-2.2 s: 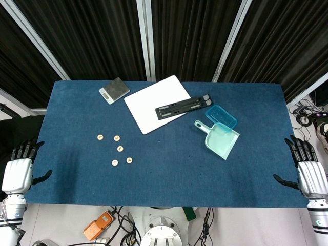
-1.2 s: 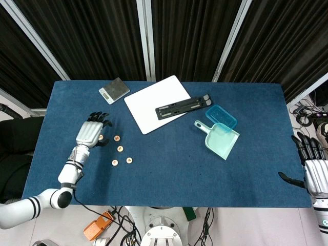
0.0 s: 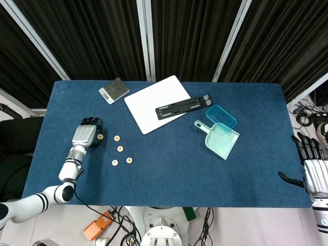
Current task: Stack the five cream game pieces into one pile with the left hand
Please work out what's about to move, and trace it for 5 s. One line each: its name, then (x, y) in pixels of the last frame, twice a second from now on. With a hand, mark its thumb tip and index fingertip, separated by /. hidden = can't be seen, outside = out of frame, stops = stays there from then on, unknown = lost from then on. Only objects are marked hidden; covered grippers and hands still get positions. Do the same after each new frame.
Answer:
cream game piece: (100, 137) (105, 136) (115, 136) (117, 137) (117, 137) (116, 138) (116, 138) hidden hidden hidden hidden
left robot hand: (99, 141)/(101, 133) (104, 140)/(106, 133) (114, 140)/(116, 132) (116, 141)/(118, 133) (116, 142)/(118, 134) (116, 142)/(117, 134) (116, 143)/(118, 133) (118, 148)/(122, 136) (121, 153)/(125, 142) (120, 153)/(122, 144) (119, 152)/(121, 144)
right robot hand: (278, 172)/(292, 136) (279, 173)/(293, 136) (280, 173)/(294, 137) (281, 173)/(295, 137) (281, 173)/(295, 137) (281, 173)/(295, 137) (281, 173)/(296, 137) stops

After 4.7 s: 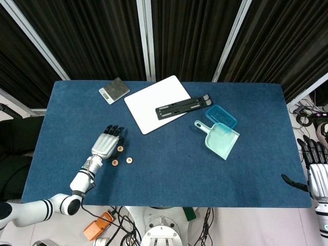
cream game piece: (120, 149) (120, 148) (117, 141) (115, 137) stops
left robot hand: (119, 153)/(121, 145) (119, 152)/(121, 144) (116, 145)/(117, 137) (114, 141)/(115, 133) (115, 141)/(116, 133) (115, 141)/(116, 133) (114, 142)/(116, 134) (114, 142)/(116, 133) (111, 145)/(113, 135) (109, 162)/(111, 152) (113, 167)/(115, 158)

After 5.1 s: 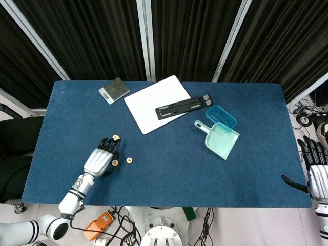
cream game piece with red mark: (115, 162) (115, 162) (115, 156) (118, 141) (117, 136) (116, 136) stops
left robot hand: (114, 168)/(116, 158) (113, 167)/(115, 158) (113, 160)/(116, 152) (116, 145)/(118, 137) (116, 140)/(117, 132) (115, 141)/(116, 133) (114, 141)/(115, 133) (114, 142)/(116, 130) (117, 155)/(121, 143) (126, 165)/(130, 153) (128, 165)/(131, 156)

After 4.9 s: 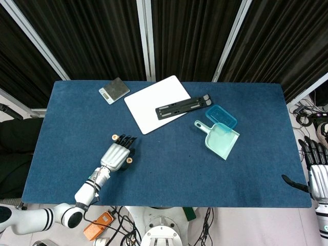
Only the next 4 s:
cream game piece: (129, 160) (129, 160) (128, 158) (122, 146) (116, 136) stops
left robot hand: (128, 165)/(131, 156) (127, 164)/(130, 156) (127, 162)/(129, 154) (121, 150)/(123, 142) (115, 140)/(117, 132) (114, 140)/(116, 132) (114, 141)/(115, 132) (112, 141)/(114, 132) (111, 142)/(114, 129)
human hand: outside outside (26, 128)/(29, 125) (22, 133)/(24, 129) (23, 137)/(24, 134) (27, 137)/(29, 134) stops

